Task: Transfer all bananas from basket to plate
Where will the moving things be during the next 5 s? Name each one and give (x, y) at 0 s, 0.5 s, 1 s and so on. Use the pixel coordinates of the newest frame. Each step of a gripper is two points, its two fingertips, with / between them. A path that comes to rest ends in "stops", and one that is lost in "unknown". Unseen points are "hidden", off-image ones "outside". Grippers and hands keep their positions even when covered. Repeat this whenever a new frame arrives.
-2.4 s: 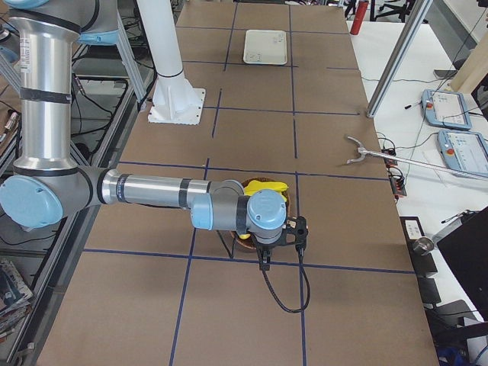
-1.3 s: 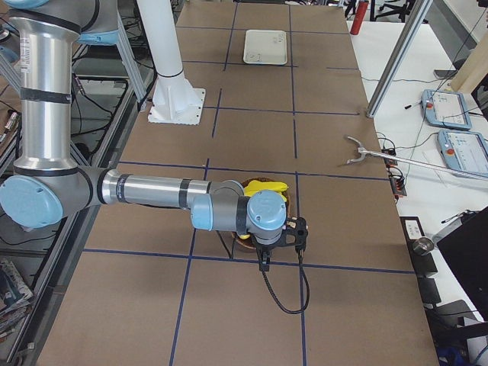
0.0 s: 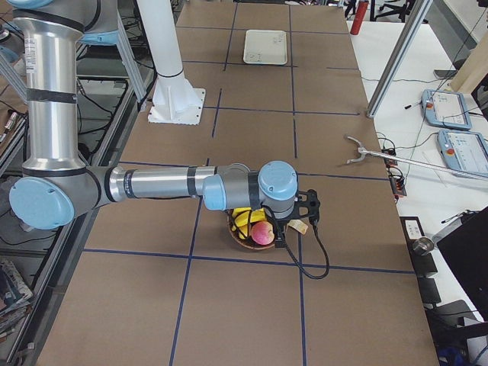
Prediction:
curved yellow banana: (258, 207) (258, 207) (258, 207) (258, 207) (258, 207) (258, 207) (258, 207) (259, 205) (260, 198) (265, 187) (277, 148)
robot's right gripper: (278, 211)/(280, 239) (276, 181)/(277, 206) (263, 181)/(264, 203) (252, 185)/(254, 207) (249, 191)/(251, 209) (249, 195)/(251, 210) (249, 197)/(250, 211) (249, 198)/(250, 208) (250, 191)/(251, 201) (254, 181)/(255, 191) (268, 144)/(270, 155)

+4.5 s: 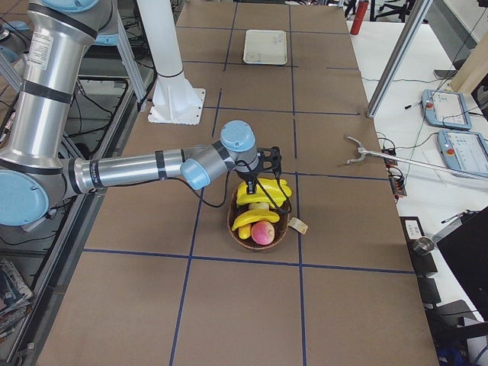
curved yellow banana: (265, 186) (278, 146) (290, 106) (275, 81) (269, 73) (264, 67) (260, 60) stops
robot's left gripper: outside outside (290, 0)/(290, 4) (295, 16)/(299, 16) (290, 29)/(297, 26) (283, 40)/(292, 33) (268, 52)/(276, 44) (257, 61)/(265, 53) (255, 65)/(263, 56) (258, 66)/(261, 62) (259, 65)/(262, 62)
robot's right gripper: (254, 179)/(255, 190) (269, 142)/(271, 153) (277, 98)/(279, 108) (264, 75)/(264, 83) (250, 58)/(251, 67) (247, 54)/(248, 63) (247, 53)/(248, 62) (246, 54)/(247, 62) (244, 53)/(246, 62) (244, 53)/(245, 62) (243, 48)/(245, 64)

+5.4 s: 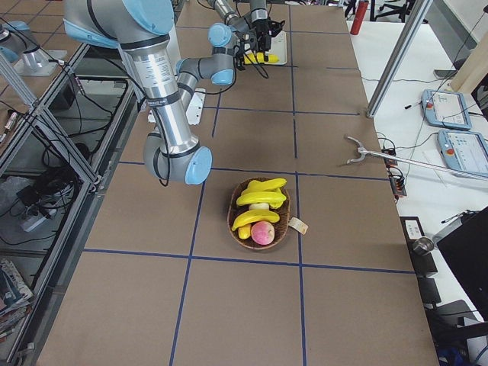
curved yellow banana: (259, 59) (267, 51) (274, 43) (272, 39) stops
robot's left gripper: (263, 66)/(266, 62) (277, 57)/(280, 55) (275, 47)/(277, 49) (269, 35)/(270, 38) (271, 36)/(272, 40) (270, 35)/(272, 40) (273, 29)/(275, 37) (279, 17)/(279, 26) (278, 15)/(278, 22) (279, 12)/(278, 19) (279, 11)/(279, 17)
robot's right gripper: (242, 45)/(245, 64) (245, 47)/(247, 67) (250, 56)/(252, 75) (251, 58)/(253, 77) (252, 58)/(254, 77) (252, 57)/(254, 76) (253, 56)/(255, 76) (261, 64)/(261, 84) (268, 91)/(269, 108) (269, 124)/(271, 141) (262, 150)/(266, 168)

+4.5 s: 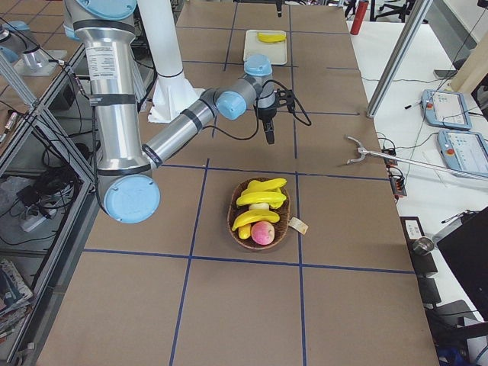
robot's right gripper: (269, 125)/(271, 142) (262, 151)/(265, 169) (250, 172)/(253, 191) (244, 183)/(247, 202) (245, 185)/(248, 202) (249, 187)/(252, 204) (252, 188)/(255, 204) (253, 190)/(255, 206) (253, 193)/(255, 205) (253, 194)/(255, 205) (256, 191)/(257, 200)

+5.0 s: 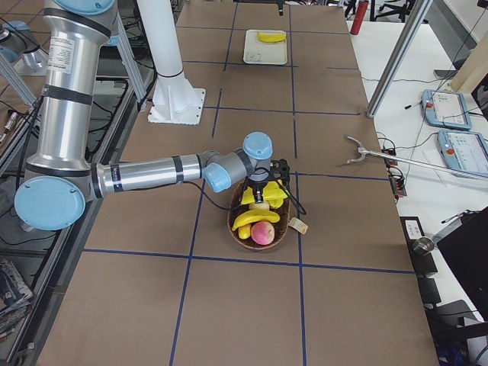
straighter yellow banana: (264, 195) (267, 166) (270, 136) (272, 109) (267, 90) (261, 71) (259, 68) (257, 67) stops
robot's left gripper: (279, 11)/(280, 17) (279, 12)/(279, 17) (282, 12)/(283, 17) (287, 25)/(291, 28) (282, 37)/(288, 34) (272, 54)/(279, 47) (267, 60)/(273, 52) (265, 64)/(271, 57) (258, 68)/(263, 62) (256, 70)/(261, 64) (258, 71)/(260, 68)
robot's right gripper: (256, 192)/(257, 200) (251, 180)/(252, 189) (258, 146)/(260, 155) (266, 103)/(267, 111) (261, 77)/(261, 84) (254, 67)/(255, 75) (250, 66)/(251, 73) (248, 62)/(249, 70) stops

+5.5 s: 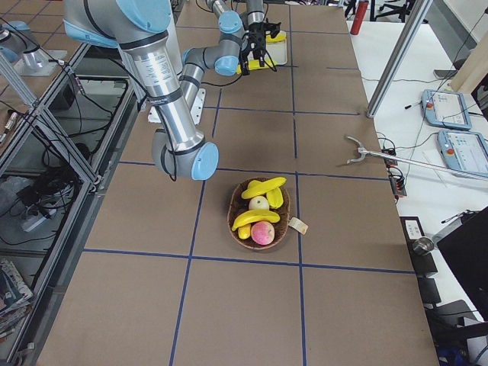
straighter yellow banana: (253, 66) (258, 56) (263, 46) (268, 37) (270, 37) (273, 39) stops
robot's left gripper: (260, 70)/(262, 68) (270, 64)/(272, 63) (268, 49)/(270, 51) (269, 40)/(270, 43) (275, 39)/(276, 42) (276, 40)/(277, 44) (273, 39)/(275, 42) (271, 39)/(274, 42) (270, 36)/(275, 43) (270, 35)/(276, 42) (271, 33)/(276, 39)
robot's right gripper: (246, 55)/(248, 73) (247, 55)/(249, 73) (250, 59)/(252, 78) (252, 64)/(253, 82) (255, 80)/(256, 98) (256, 92)/(258, 110) (256, 94)/(258, 111) (255, 94)/(257, 112) (255, 97)/(257, 115) (260, 114)/(262, 132) (264, 147)/(269, 164)

